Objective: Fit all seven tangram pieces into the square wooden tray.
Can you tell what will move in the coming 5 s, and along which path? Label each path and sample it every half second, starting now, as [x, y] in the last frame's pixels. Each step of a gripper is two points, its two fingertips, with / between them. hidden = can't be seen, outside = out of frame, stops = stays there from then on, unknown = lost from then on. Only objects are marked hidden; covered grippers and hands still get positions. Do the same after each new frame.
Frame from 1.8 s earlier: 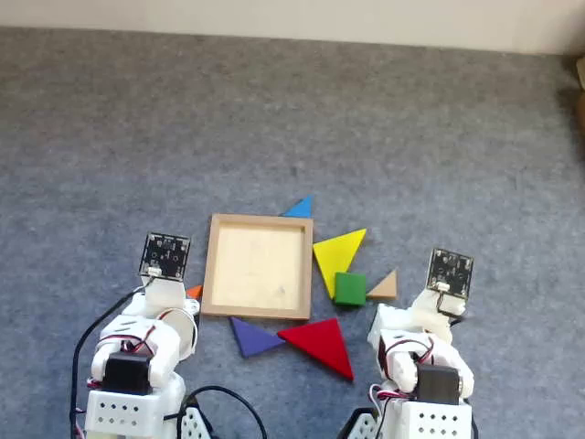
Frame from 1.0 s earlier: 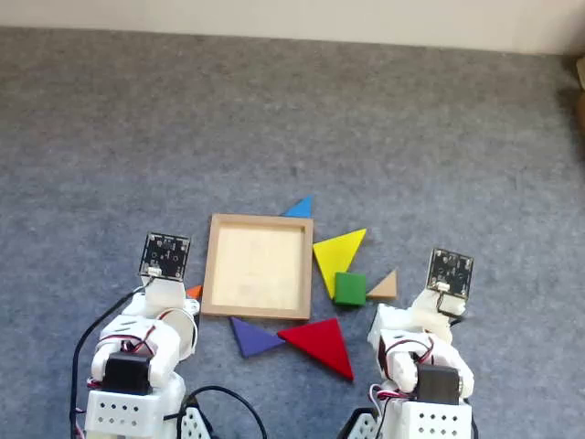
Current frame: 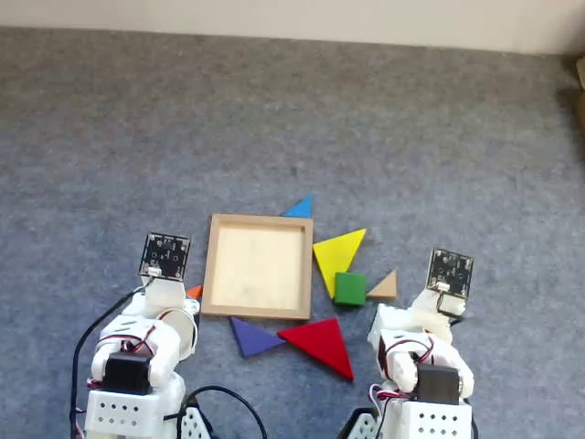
right gripper: [411, 317]/[420, 319] [414, 317]/[423, 320] [425, 318]/[434, 321] [443, 306]/[453, 309] [429, 278]/[439, 281] [376, 277]/[387, 275] [328, 312]/[346, 301] [310, 347]/[340, 320] [308, 353]/[344, 318] [307, 357]/[341, 318] [308, 359]/[337, 319]

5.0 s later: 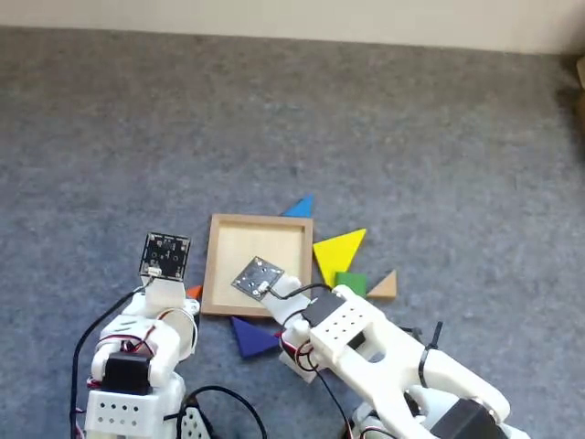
large red triangle: [320, 344] [316, 344] [316, 344] [316, 344] [324, 334] [325, 331] [322, 330] [320, 329] [324, 326] [328, 324] [333, 321]
small blue triangle: [301, 209] [301, 209] [301, 209] [301, 209] [300, 206] [300, 205] [300, 205] [300, 205] [299, 201] [298, 195] [297, 190]
right gripper: [308, 359]/[337, 319] [308, 356]/[333, 323] [308, 355]/[333, 323] [308, 355]/[333, 323] [317, 345]/[340, 315] [317, 342]/[340, 311] [314, 341]/[339, 309] [310, 340]/[337, 307] [312, 337]/[340, 304] [316, 332]/[345, 301] [319, 327]/[350, 298]

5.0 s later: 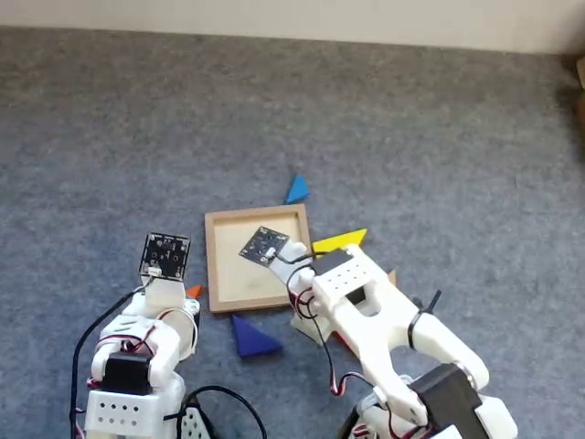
large red triangle: [333, 321] [340, 326] [346, 329] [346, 330] [346, 332] [346, 329] [337, 314] [312, 290] [287, 267] [273, 254] [271, 255]
right gripper: [319, 327]/[350, 298] [327, 330]/[360, 301] [334, 334]/[367, 305] [335, 341]/[367, 309] [336, 342]/[363, 314] [336, 338]/[363, 311] [326, 321]/[355, 298] [301, 296]/[331, 279] [275, 271]/[308, 260] [261, 256]/[295, 248] [260, 260]/[293, 248]

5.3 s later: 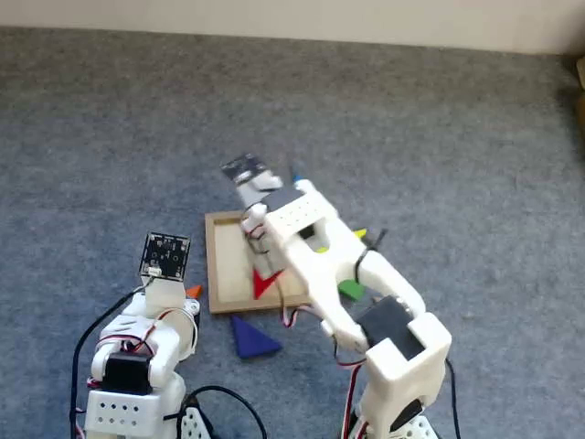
large red triangle: [265, 257] [232, 262] [233, 263] [233, 263] [230, 258] [227, 254] stops
right gripper: [254, 265]/[286, 250] [229, 270]/[258, 252] [245, 272]/[277, 250] [263, 269]/[298, 248] [282, 261]/[320, 246] [301, 252]/[343, 245] [311, 248]/[355, 248] [312, 254]/[356, 254] [308, 248]/[353, 248] [306, 243]/[352, 243] [313, 249]/[356, 249]

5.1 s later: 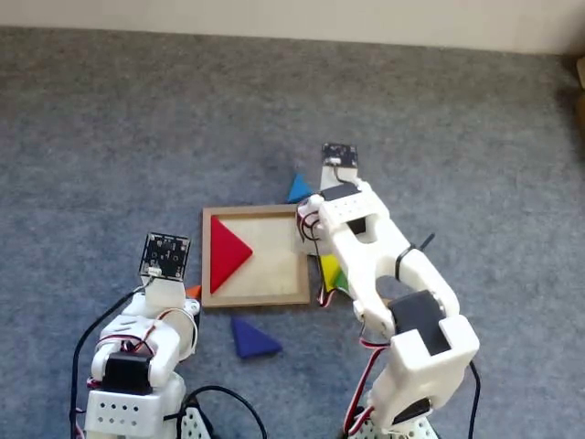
right gripper: [314, 251]/[356, 251] [315, 247]/[356, 254] [315, 256]/[355, 248] [317, 252]/[357, 240] [319, 238]/[361, 230] [321, 231]/[362, 229] [320, 235]/[361, 243] [319, 240]/[360, 256] [319, 247]/[359, 264] [320, 255]/[358, 271] [321, 251]/[358, 269]

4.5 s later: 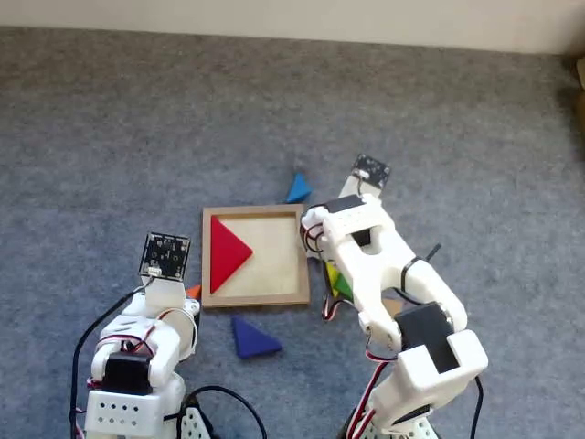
right gripper: [320, 255]/[358, 271] [321, 251]/[358, 269] [322, 248]/[357, 268] [321, 245]/[357, 266] [322, 244]/[358, 263] [325, 244]/[361, 262] [327, 242]/[364, 260] [325, 240]/[363, 257] [323, 243]/[361, 256] [321, 247]/[357, 257] [319, 250]/[353, 258]

